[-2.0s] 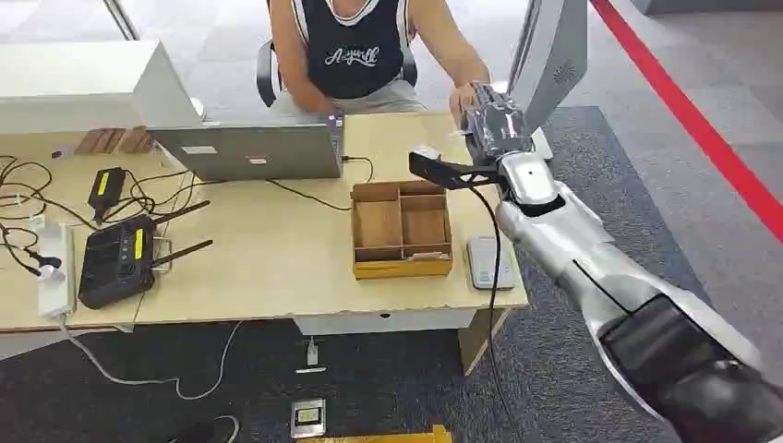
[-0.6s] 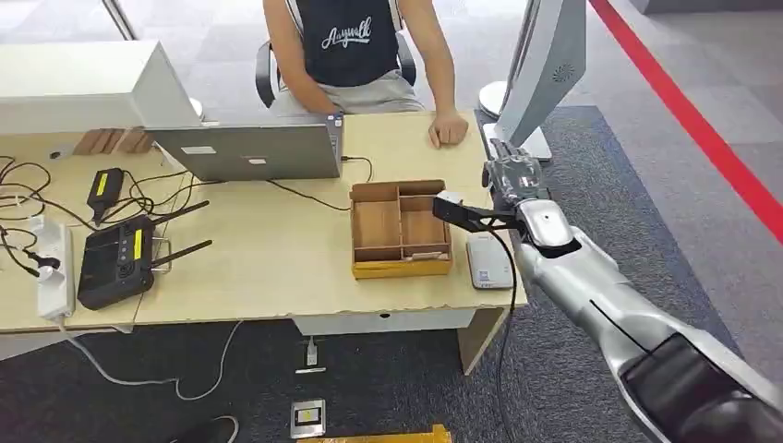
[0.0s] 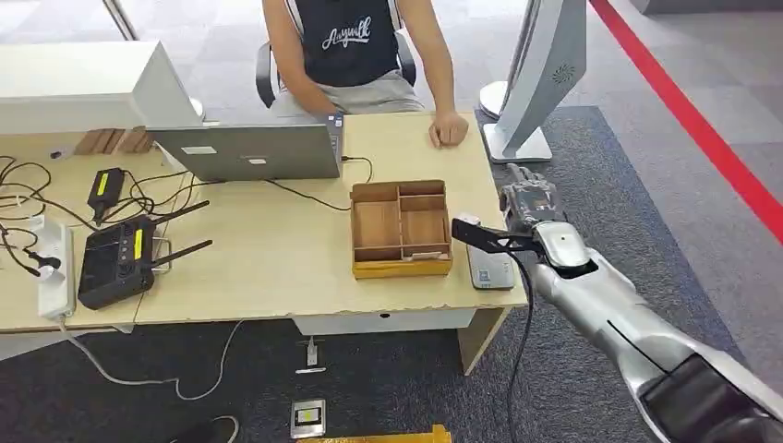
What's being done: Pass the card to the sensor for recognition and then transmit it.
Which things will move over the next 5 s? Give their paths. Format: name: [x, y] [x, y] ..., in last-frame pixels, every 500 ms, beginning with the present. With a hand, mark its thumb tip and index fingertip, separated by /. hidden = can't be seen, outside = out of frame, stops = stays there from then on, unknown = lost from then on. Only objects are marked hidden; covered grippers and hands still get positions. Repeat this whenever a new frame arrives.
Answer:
small white card: hidden hidden [478, 248] hidden hidden [499, 177] [501, 147] [481, 135] [464, 140] [457, 147] hidden
robot hand: [504, 203]/[509, 165] [495, 218]/[500, 182] [487, 234]/[492, 200] [487, 231]/[494, 196] [490, 222]/[498, 187] [499, 190]/[514, 149] [511, 138]/[529, 90] [485, 111]/[498, 67] [464, 114]/[472, 76] [455, 125]/[459, 88] [449, 138]/[445, 99]
human hand on the right: [437, 146]/[445, 142] [437, 146]/[445, 142] [437, 146]/[445, 142] [437, 146]/[445, 142] [437, 146]/[445, 142] [443, 132]/[452, 139] [464, 114]/[481, 127] [470, 121]/[484, 124] [451, 130]/[465, 130] [451, 138]/[464, 138] [452, 143]/[468, 146]

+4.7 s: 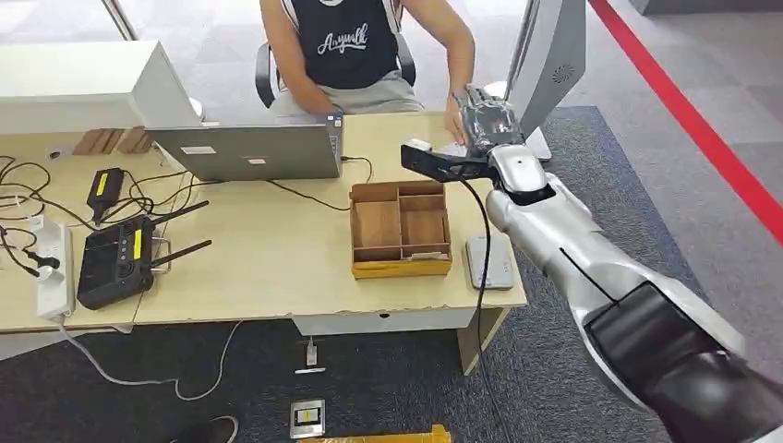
robot hand: [455, 131]/[456, 94] [444, 142]/[438, 102] [431, 187]/[417, 140] [428, 238]/[413, 178] [426, 258]/[415, 185] [427, 274]/[415, 202] [434, 282]/[418, 218] [438, 272]/[422, 207] [438, 272]/[423, 209] [436, 273]/[420, 212] [430, 271]/[417, 216]
human hand on the right: [456, 141]/[469, 142] [449, 144]/[467, 148] [445, 147]/[469, 154] stops

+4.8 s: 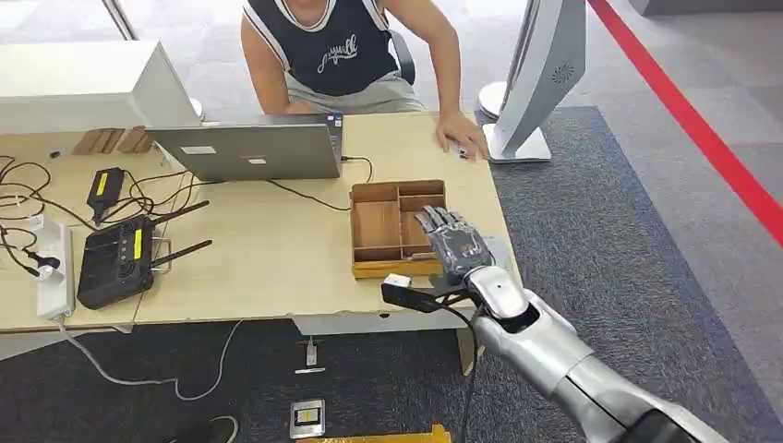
beige paper card: [427, 256] [427, 256] [427, 256] [427, 256] [424, 252] [421, 247] [420, 233] [422, 203] [423, 177] [443, 108] hidden
robot hand: [432, 274]/[416, 215] [428, 266]/[418, 216] [425, 258]/[420, 217] [421, 250]/[422, 218] [419, 243]/[419, 210] [416, 236]/[416, 203] [416, 220]/[416, 184] [420, 187]/[420, 149] [423, 159]/[425, 121] [445, 81]/[449, 37] [456, 92]/[464, 48]
human hand on the right: [445, 151]/[472, 158] [445, 151]/[472, 158] [445, 151]/[472, 158] [445, 151]/[472, 158] [445, 150]/[472, 157] [445, 150]/[472, 156] [440, 139]/[463, 148] [426, 114]/[441, 130] [416, 108]/[431, 120] [418, 108]/[440, 121] [438, 121]/[454, 125]

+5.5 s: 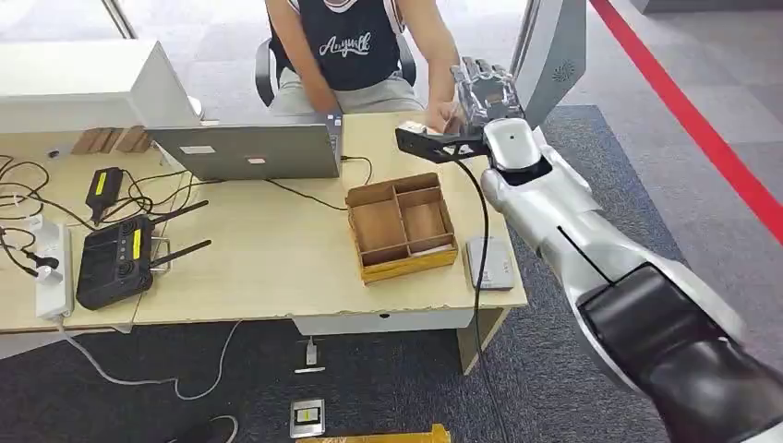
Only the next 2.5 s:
robot hand: [449, 120]/[454, 67] [445, 133]/[455, 69] [409, 120]/[433, 56] [509, 153]/[554, 92] [669, 163]/[743, 115] [670, 284]/[718, 246]
human hand on the right: [431, 132]/[445, 135] [406, 177]/[422, 181] [422, 170]/[437, 169] [414, 116]/[426, 127] stops

